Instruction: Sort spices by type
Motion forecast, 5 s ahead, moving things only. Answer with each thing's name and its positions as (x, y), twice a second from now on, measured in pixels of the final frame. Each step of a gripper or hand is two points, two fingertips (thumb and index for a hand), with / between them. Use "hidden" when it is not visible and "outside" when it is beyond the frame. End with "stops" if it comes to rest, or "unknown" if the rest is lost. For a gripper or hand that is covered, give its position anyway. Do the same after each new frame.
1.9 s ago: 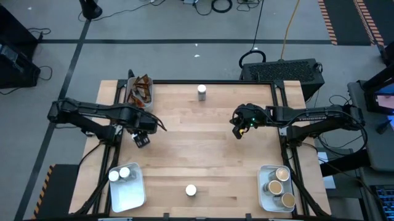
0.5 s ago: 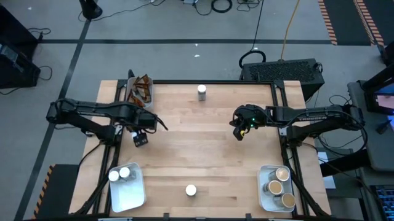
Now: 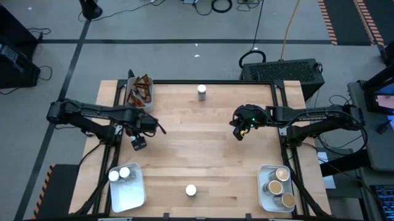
spice jar with white lid: (135, 136) (135, 137) hidden hidden hidden (144, 166) (140, 177) (135, 186) (128, 185) hidden hidden
robot's left gripper: (134, 130)/(138, 141) (135, 132)/(139, 144) (135, 134)/(138, 142) (139, 133)/(141, 141) (145, 140)/(146, 148) (140, 156)/(140, 165) (134, 168)/(134, 177) (127, 178)/(128, 187) (119, 181)/(121, 191) (114, 184)/(116, 193) (111, 183)/(115, 192)

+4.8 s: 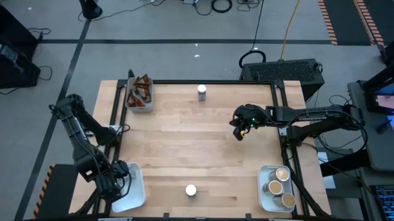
robot's left gripper: (110, 184)/(113, 193) (109, 183)/(113, 191) (112, 181)/(117, 189) (113, 183)/(118, 191) (113, 183)/(118, 192) (111, 182)/(117, 194) (110, 180)/(115, 193) (137, 180)/(140, 194) (136, 181)/(139, 194) (128, 179)/(131, 192) (125, 183)/(128, 196)

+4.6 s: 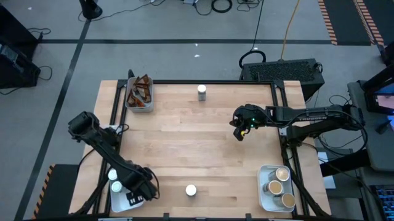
robot's left gripper: (126, 180)/(130, 193) (125, 183)/(128, 196) (128, 190)/(130, 203) (120, 183)/(124, 196) (125, 184)/(128, 197) (160, 158)/(159, 172) (194, 110)/(195, 123) (198, 78)/(202, 88) (200, 77)/(206, 83) (200, 80)/(207, 88) (200, 85)/(206, 93)
robot's right gripper: (229, 124)/(229, 124) (229, 124)/(229, 124) (229, 124)/(229, 124) (229, 124)/(229, 124) (229, 124)/(229, 124) (229, 123)/(229, 123) (222, 115)/(222, 115) (223, 104)/(223, 104) (226, 97)/(226, 97) (225, 98)/(225, 98) (223, 99)/(223, 99)

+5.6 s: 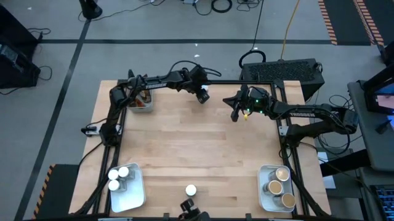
spice jar with white lid: (204, 92) (207, 91) (207, 91) (207, 91) (208, 91) (208, 91) (208, 90) (207, 89) (186, 99) (157, 138) (146, 158)
human hand: outside outside (181, 216)/(188, 216) (183, 213)/(191, 217) (186, 210)/(194, 216) (188, 210)/(195, 215) outside outside outside outside outside
robot's left gripper: (200, 88)/(204, 93) (203, 86)/(204, 87) (201, 85)/(205, 89) (202, 80)/(210, 89) (204, 81)/(213, 91) (205, 83)/(214, 92) (207, 85)/(212, 90) (206, 83)/(210, 89) (188, 92)/(191, 100) (163, 129)/(164, 138) (153, 163)/(153, 174)
robot's right gripper: (223, 100)/(223, 100) (223, 100)/(223, 100) (223, 100)/(223, 100) (223, 100)/(223, 100) (223, 101)/(223, 101) (223, 101)/(223, 101) (223, 101)/(223, 101) (224, 101)/(224, 101) (223, 101)/(223, 101) (223, 102)/(223, 102) (220, 110)/(220, 110)

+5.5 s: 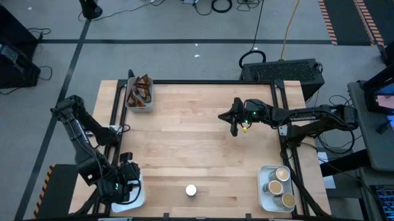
spice jar with white lid: (135, 179) hidden hidden hidden hidden hidden hidden (125, 189) stops
robot's left gripper: (140, 175)/(140, 185) (133, 178)/(133, 188) (132, 177)/(131, 187) (131, 178)/(130, 188) (131, 178)/(130, 188) (132, 178)/(130, 188) (131, 177)/(130, 188) (129, 181)/(127, 192) (129, 182)/(127, 193) (125, 184)/(123, 194) (125, 181)/(123, 191)

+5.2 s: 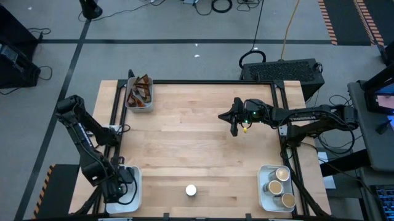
robot's left gripper: (122, 179)/(120, 189) (123, 180)/(121, 189) (123, 176)/(121, 189) (119, 174)/(118, 187) (130, 171)/(130, 185) (173, 176)/(169, 191) (193, 182)/(188, 196) (196, 185)/(191, 198) (197, 185)/(191, 198) (196, 188)/(192, 197) (189, 185)/(185, 195)

